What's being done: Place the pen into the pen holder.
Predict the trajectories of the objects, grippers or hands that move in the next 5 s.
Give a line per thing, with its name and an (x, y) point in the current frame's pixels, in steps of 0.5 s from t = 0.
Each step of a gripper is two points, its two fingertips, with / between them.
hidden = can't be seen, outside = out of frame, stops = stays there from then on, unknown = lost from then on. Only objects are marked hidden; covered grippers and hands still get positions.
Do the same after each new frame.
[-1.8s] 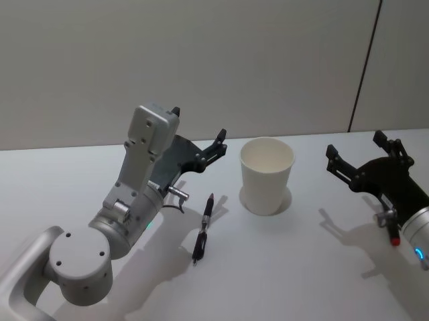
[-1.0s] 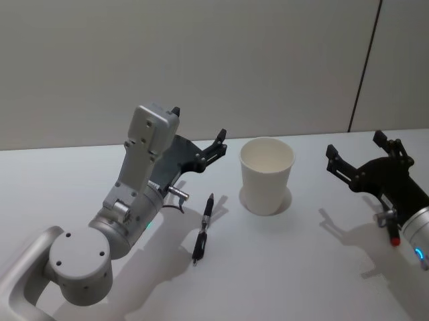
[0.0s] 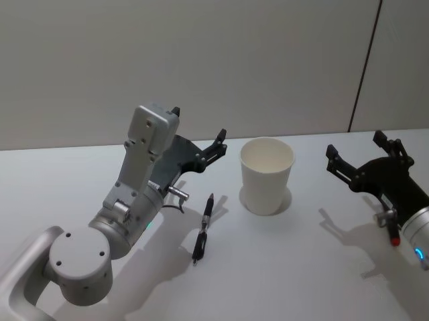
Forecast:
robot's right gripper: (330, 148)/(375, 134) (330, 148)/(375, 134) (329, 149)/(374, 134) (349, 144)/(394, 133) (376, 139)/(422, 134) (370, 148)/(415, 145) (368, 162)/(413, 160) (365, 177)/(408, 177) (364, 185)/(406, 187) (367, 188)/(405, 189) (374, 189)/(399, 190)

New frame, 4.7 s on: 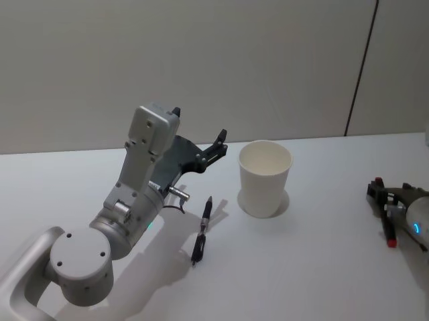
black marker with red ends: (385, 212) (386, 212) (387, 212) (389, 212) (394, 214) (396, 213) (392, 205) (382, 175) (384, 127) (377, 102) (330, 95)
robot's right gripper: (371, 188)/(402, 190) (375, 190)/(398, 191) (377, 190)/(395, 191) (379, 191)/(393, 192) (380, 192)/(391, 192) (381, 192)/(390, 192) (375, 182)/(384, 182) (370, 145)/(379, 145) (374, 91)/(383, 91) (369, 60)/(379, 60) (322, 57)/(332, 56)

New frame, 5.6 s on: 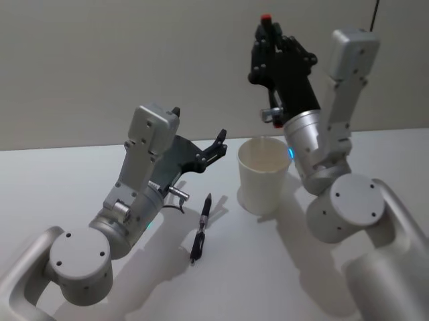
black marker with red ends: (272, 71) (270, 78) (267, 84) (266, 94) (265, 105) (264, 116) (265, 127) (261, 134) (263, 140) (265, 159) (262, 160)
robot's right gripper: (262, 28)/(272, 27) (243, 30)/(254, 27) (255, 41)/(265, 39) (259, 56)/(269, 55) (255, 63)/(264, 61) (253, 77)/(262, 75) (255, 90)/(264, 89) (250, 98)/(259, 96) (252, 105)/(261, 103) (254, 111)/(267, 108) (245, 114)/(279, 107)

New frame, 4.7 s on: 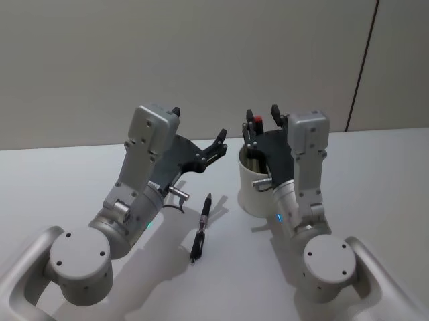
robot's left gripper: (178, 113)/(221, 135) (178, 113)/(221, 135) (178, 113)/(221, 135) (178, 113)/(221, 134) (178, 113)/(221, 134) (178, 113)/(221, 135) (178, 113)/(221, 135) (176, 116)/(219, 137) (171, 145)/(215, 164) (173, 180)/(216, 198) (178, 201)/(221, 219)
robot's right gripper: (250, 112)/(272, 107) (242, 114)/(283, 106) (262, 88)/(311, 79) (289, 62)/(341, 53) (294, 60)/(347, 51) (324, 83)/(373, 78) (356, 101)/(405, 98) (365, 107)/(413, 105) (368, 109)/(416, 107) stops

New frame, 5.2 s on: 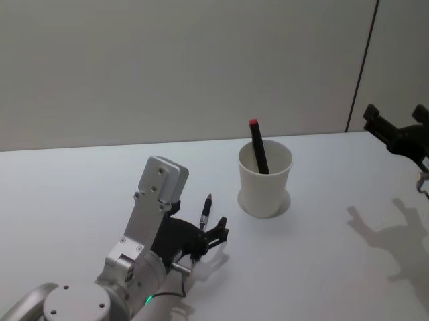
robot's left gripper: (179, 206)/(221, 225) (177, 217)/(220, 236) (173, 225)/(214, 245) (174, 230)/(214, 251) (175, 232)/(215, 252) (176, 233)/(216, 254) (182, 237)/(214, 253) (184, 238)/(210, 252) (186, 239)/(208, 251) (187, 241)/(205, 250) (189, 242)/(203, 249)

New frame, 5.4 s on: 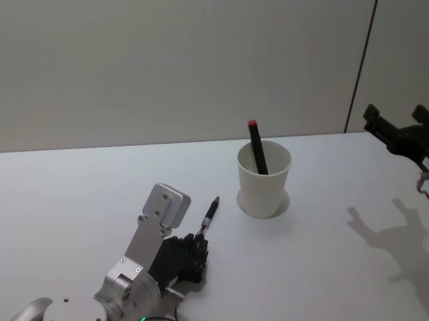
black ballpoint pen: (204, 228) (206, 228) (204, 219) (187, 171) (170, 123) (162, 88) (192, 105) (222, 121) (246, 132) (248, 121) (249, 110)
robot's left gripper: (190, 243)/(201, 248) (191, 244)/(199, 248) (190, 240)/(197, 244) (177, 203)/(185, 207) (157, 153)/(167, 156) (141, 105)/(152, 107) (176, 123)/(186, 127) (223, 156)/(232, 161) (221, 146)/(231, 152) (211, 121)/(221, 127) (225, 123)/(235, 129)
robot's right gripper: (369, 109)/(417, 108) (369, 109)/(417, 108) (369, 109)/(417, 108) (369, 109)/(417, 108) (369, 109)/(417, 108) (369, 109)/(417, 108) (350, 94)/(394, 97) (301, 63)/(338, 74) (304, 78)/(339, 88) (324, 102)/(361, 109) (297, 84)/(330, 93)

